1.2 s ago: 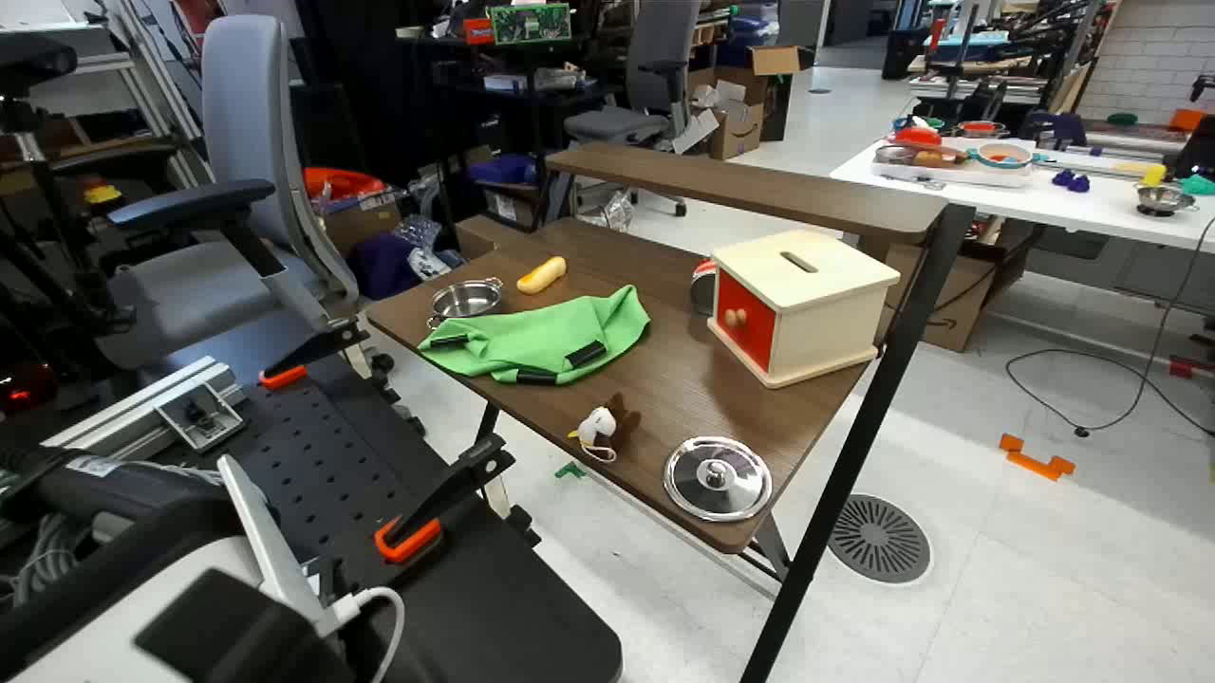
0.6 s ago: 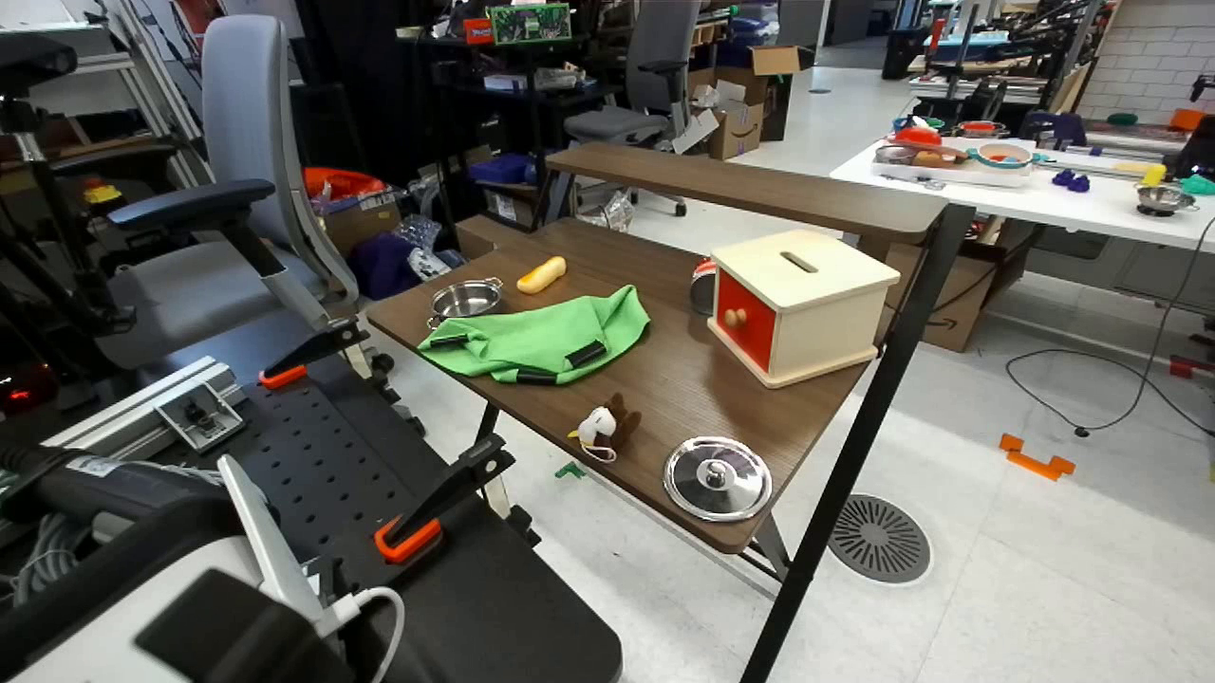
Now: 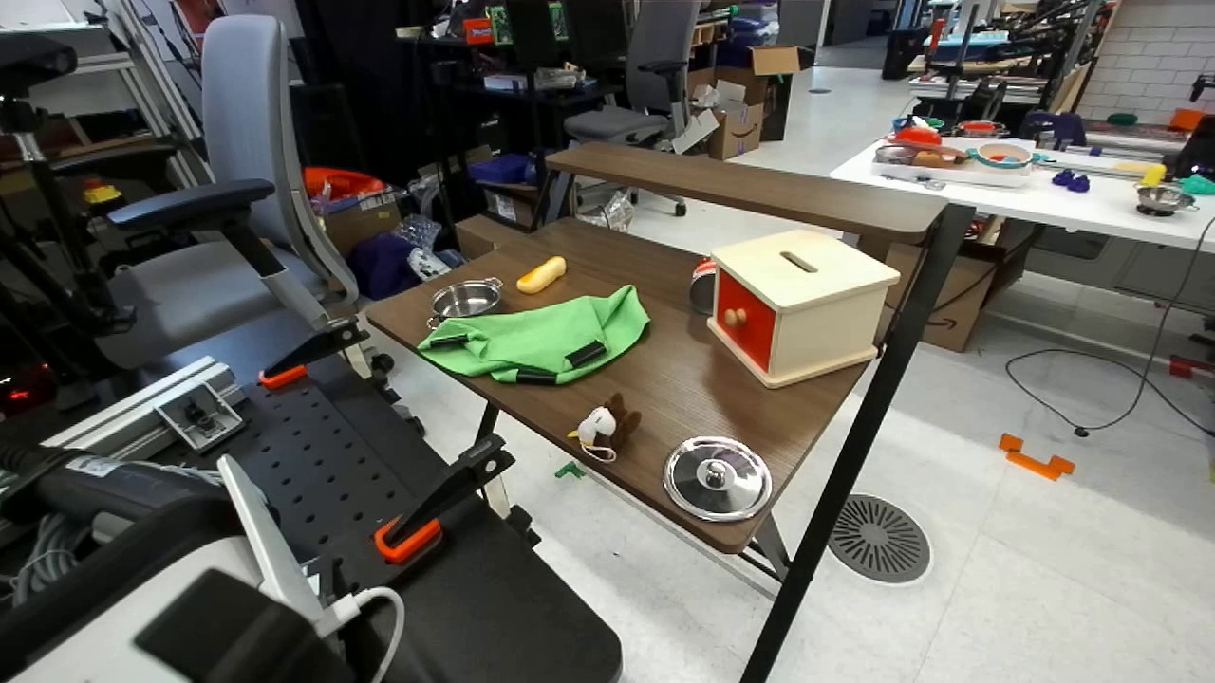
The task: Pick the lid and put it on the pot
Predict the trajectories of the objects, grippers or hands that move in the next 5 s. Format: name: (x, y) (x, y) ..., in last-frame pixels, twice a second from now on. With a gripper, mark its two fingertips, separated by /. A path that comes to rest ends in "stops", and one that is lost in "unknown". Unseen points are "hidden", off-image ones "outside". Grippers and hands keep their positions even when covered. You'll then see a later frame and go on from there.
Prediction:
gripper: (598, 56)/(542, 60) (583, 279)/(548, 231) (630, 389)/(595, 325) (696, 451)/(659, 383) (707, 474)/(671, 407) (708, 475)/(671, 407) (711, 472)/(673, 407) (717, 498)/(678, 434) (724, 507)/(684, 443) (736, 510)/(695, 446) (752, 516)/(726, 477)

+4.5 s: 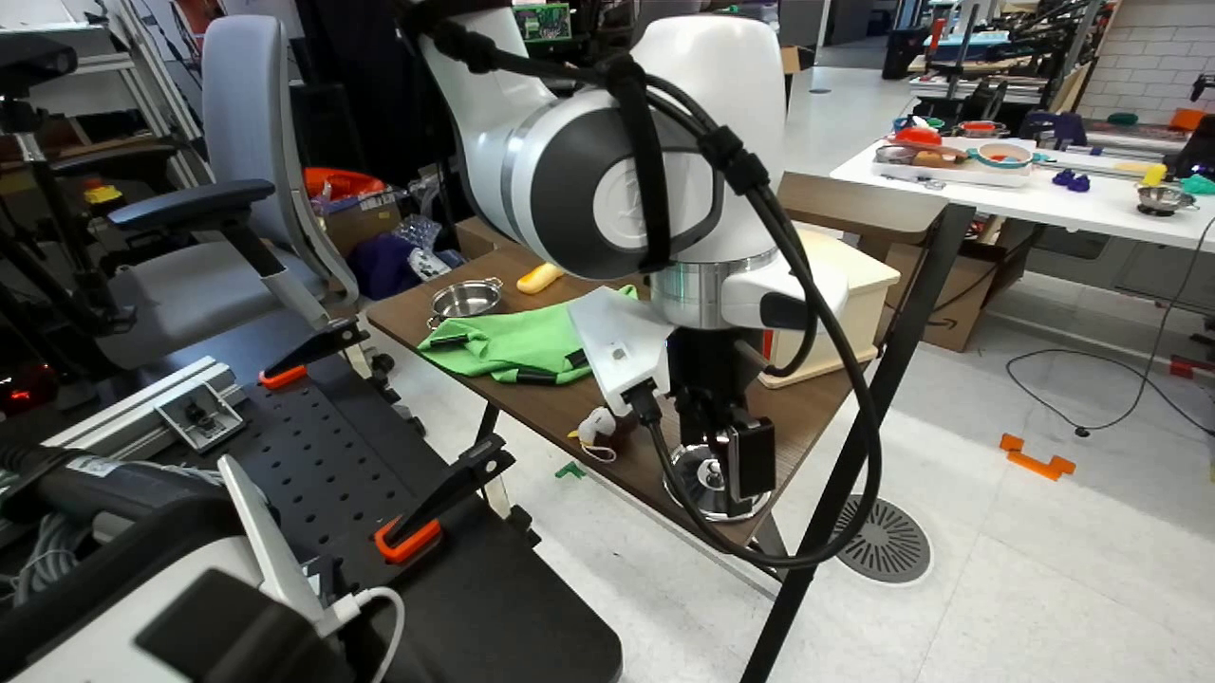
round silver pot lid: (718, 478) (726, 481) (735, 484) (752, 416) (679, 312) (600, 286) (522, 271) (444, 257) (450, 273) (456, 287) (465, 294)
gripper: (735, 509)/(694, 445) (751, 516)/(724, 476) (736, 489)/(724, 474) (755, 428)/(741, 414) (691, 313)/(678, 303) (539, 268)/(527, 260) (458, 257)/(445, 251) (444, 255)/(430, 252) (460, 269)/(446, 269) (463, 283)/(450, 284) (474, 290)/(462, 291)

